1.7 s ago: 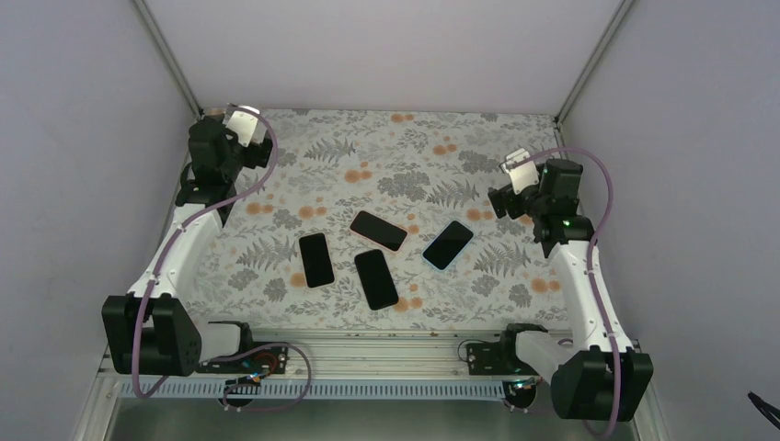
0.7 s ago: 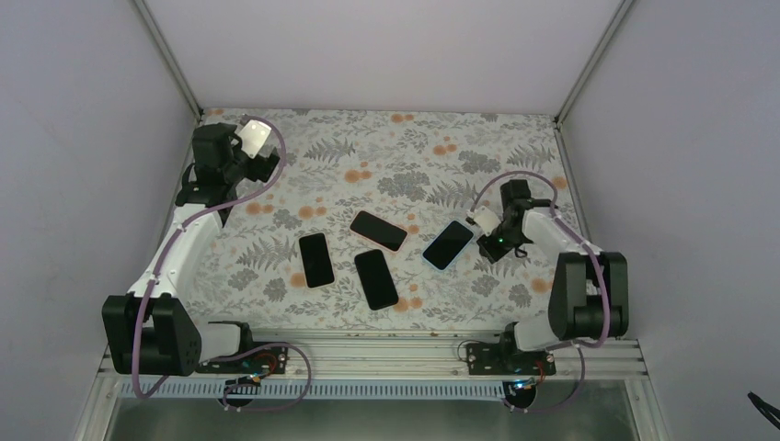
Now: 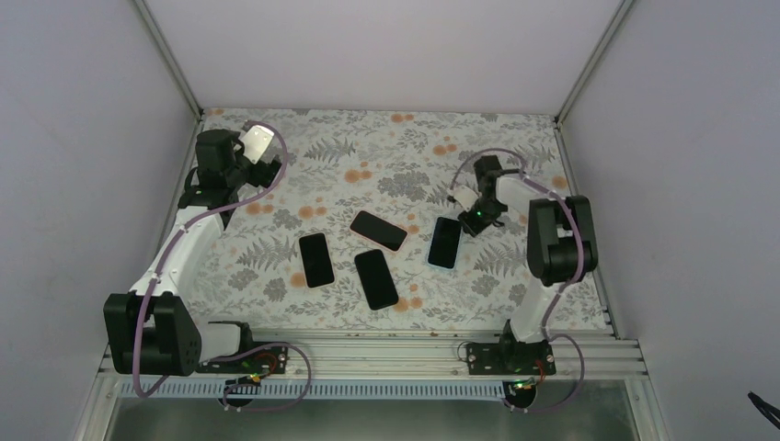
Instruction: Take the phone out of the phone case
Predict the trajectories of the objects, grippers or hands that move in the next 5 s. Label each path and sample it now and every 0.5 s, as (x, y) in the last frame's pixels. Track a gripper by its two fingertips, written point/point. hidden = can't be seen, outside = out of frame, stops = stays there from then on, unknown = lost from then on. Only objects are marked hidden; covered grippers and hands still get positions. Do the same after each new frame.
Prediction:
black phone with blue edges: (445, 242) (444, 242) (443, 241) (443, 242) (444, 242) (445, 240) (446, 238) (446, 238) (446, 238) (443, 234) (421, 210)
light blue phone case: (445, 242) (444, 242) (443, 241) (443, 242) (444, 242) (445, 240) (446, 238) (446, 238) (446, 238) (443, 234) (421, 210)
robot's left gripper: (239, 135)/(276, 156) (238, 138)/(275, 160) (239, 141)/(275, 162) (240, 142)/(276, 164) (241, 149)/(277, 171) (242, 149)/(277, 171) (271, 137)/(299, 164) (274, 149)/(301, 176) (274, 150)/(301, 177) (285, 157)/(309, 184) (337, 143)/(352, 165)
robot's right gripper: (466, 231)/(466, 230) (416, 216)/(417, 215) (427, 234)/(456, 216) (428, 241)/(460, 229) (427, 249)/(459, 237) (434, 242)/(450, 235) (427, 237)/(457, 220) (434, 248)/(463, 230) (433, 247)/(461, 233) (435, 246)/(459, 234) (411, 220)/(434, 205)

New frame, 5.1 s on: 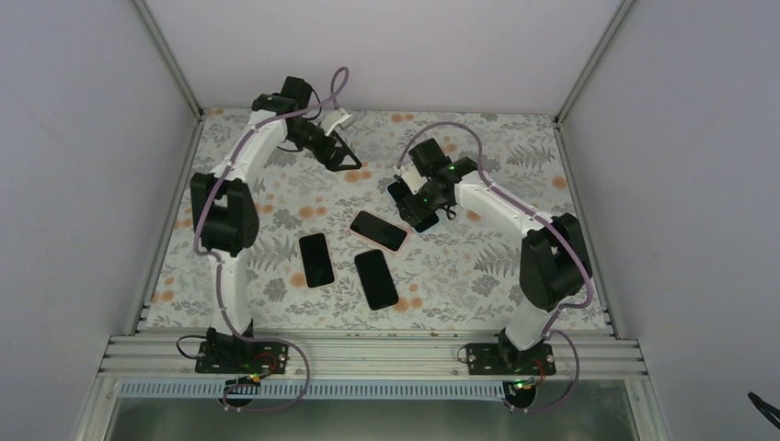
black phone with blue edges: (413, 206) (394, 199) (385, 195) (379, 195) (374, 202) (372, 206) (374, 202) (376, 200) (378, 209) (380, 219) (380, 221)
light blue phone case: (413, 206) (394, 199) (385, 195) (379, 195) (374, 202) (372, 206) (374, 202) (376, 200) (378, 209) (380, 219) (380, 221)
robot's left gripper: (347, 149)/(360, 166) (357, 167)/(369, 170) (375, 180)/(381, 181) (376, 179)/(377, 179) (371, 181)/(371, 183) (368, 198)/(368, 201) (371, 193)/(372, 196) (374, 193)/(374, 196) (374, 189)/(374, 192) (382, 213)/(381, 216) (381, 210)/(381, 213)
robot's right gripper: (403, 216)/(426, 200) (381, 211)/(403, 192) (376, 206)/(398, 187) (373, 205)/(395, 185) (408, 227)/(417, 196) (405, 231)/(411, 206) (399, 227)/(404, 209) (401, 221)/(405, 205) (399, 211)/(405, 196) (398, 182)/(408, 163) (421, 229)/(427, 206)

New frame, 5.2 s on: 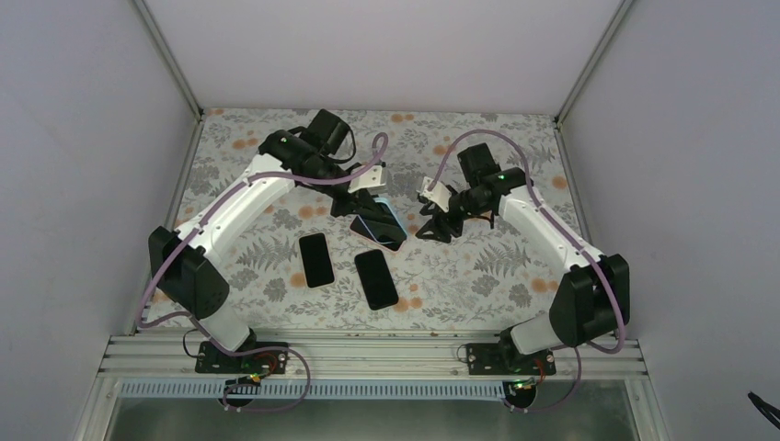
black phone with blue edges: (380, 220) (380, 217) (380, 214) (380, 207) (379, 200) (376, 201) (367, 192) (363, 175) (400, 134) (395, 98) (395, 94)
light blue phone case: (380, 220) (380, 217) (380, 214) (380, 207) (379, 200) (376, 201) (367, 192) (363, 175) (400, 134) (395, 98) (395, 94)
robot's left gripper: (382, 210)/(382, 213) (383, 207)/(383, 210) (383, 205)/(382, 208) (381, 198)/(381, 201) (381, 194)/(381, 198) (379, 190)/(379, 193) (370, 177)/(370, 180) (365, 151)/(365, 162) (329, 88)/(346, 139) (366, 103)/(390, 139) (380, 92)/(404, 128)
robot's right gripper: (417, 235)/(423, 213) (411, 237)/(415, 216) (409, 232)/(413, 214) (407, 217)/(414, 199) (402, 214)/(410, 196) (393, 208)/(400, 184) (375, 200)/(378, 182) (373, 189)/(373, 187) (413, 148)/(414, 147) (406, 110)/(407, 110) (402, 112)/(404, 112)

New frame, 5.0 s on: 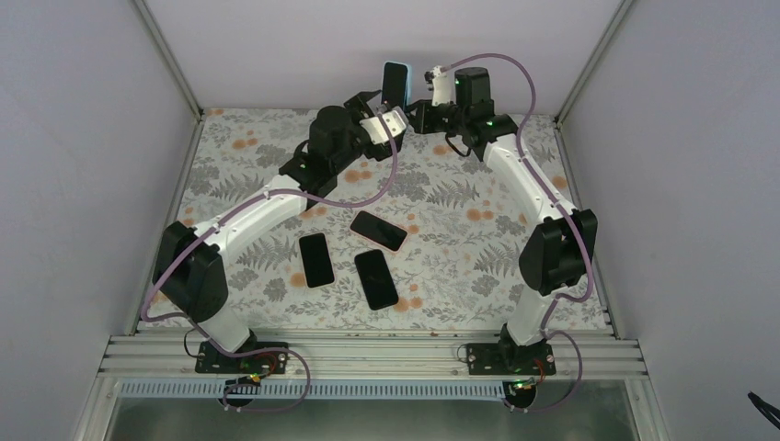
black phone with blue edges: (395, 94) (393, 94) (390, 94) (392, 91) (394, 81) (395, 77) (389, 80) (333, 67) (262, 166) (236, 212) (243, 217)
light blue phone case: (395, 94) (393, 94) (390, 94) (392, 91) (396, 83) (397, 80) (399, 84) (455, 123) (479, 177) (503, 203) (505, 203)
robot's left gripper: (381, 93)/(404, 129) (386, 99)/(407, 134) (383, 99)/(404, 132) (375, 100)/(397, 131) (360, 89)/(382, 105) (376, 98)/(383, 101) (378, 100)/(380, 101) (318, 88)/(320, 89) (238, 191)/(238, 193) (228, 216)/(229, 219) (245, 194)/(255, 231)
robot's right gripper: (402, 112)/(404, 112) (400, 113)/(401, 113) (399, 113)/(400, 113) (399, 112)/(400, 112) (393, 103)/(395, 103) (393, 105)/(394, 105) (396, 104)/(397, 103) (474, 141)/(476, 140) (485, 206)/(486, 205) (510, 217)/(522, 218) (530, 206)/(566, 197)

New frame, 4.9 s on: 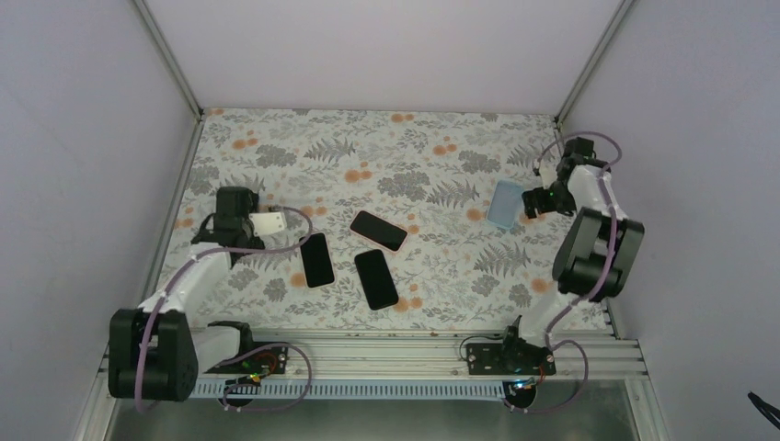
phone in pink case: (378, 230) (378, 230) (378, 230) (378, 230) (372, 218) (365, 202) stops
robot's left gripper: (241, 201)/(251, 236) (269, 129)/(291, 165) (313, 152)/(335, 175) (314, 155)/(336, 178) (312, 159)/(334, 182) (309, 162)/(332, 186) (305, 167)/(328, 190) (309, 185)/(329, 212) (334, 186)/(350, 216) (355, 183)/(368, 214) (334, 177)/(346, 215)
robot's right gripper: (526, 213)/(561, 207) (462, 215)/(490, 190) (399, 232)/(420, 204) (389, 255)/(405, 224) (390, 242)/(406, 211) (391, 200)/(408, 172) (382, 186)/(400, 159) (379, 192)/(399, 169) (375, 186)/(396, 165) (370, 185)/(390, 164) (385, 196)/(404, 176)

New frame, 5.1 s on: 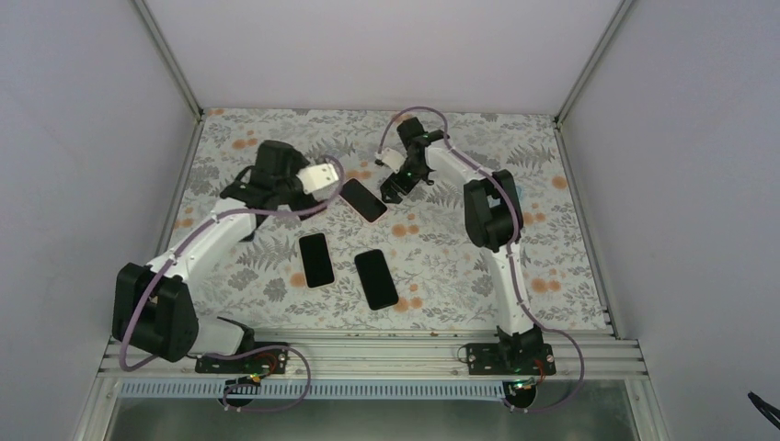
phone in pink case: (363, 200) (361, 201) (361, 201) (360, 202) (358, 205) (356, 194) (347, 192) (347, 188) (347, 184) (350, 178) (360, 186)
robot's left gripper: (310, 165)/(327, 201) (286, 164)/(309, 194) (280, 165)/(305, 192) (279, 166)/(304, 193) (295, 161)/(318, 183) (322, 172)/(339, 183) (338, 175)/(342, 178) (340, 184)/(340, 184) (338, 174)/(338, 175) (340, 173)/(340, 175) (358, 188)/(358, 190)
robot's right gripper: (384, 202)/(402, 181) (361, 210)/(382, 190) (357, 218)/(379, 199) (356, 222)/(378, 199) (358, 218)/(375, 199) (360, 208)/(377, 187) (348, 204)/(365, 181) (348, 205)/(364, 182) (364, 201)/(383, 171) (392, 195)/(400, 172) (379, 214)/(380, 193)

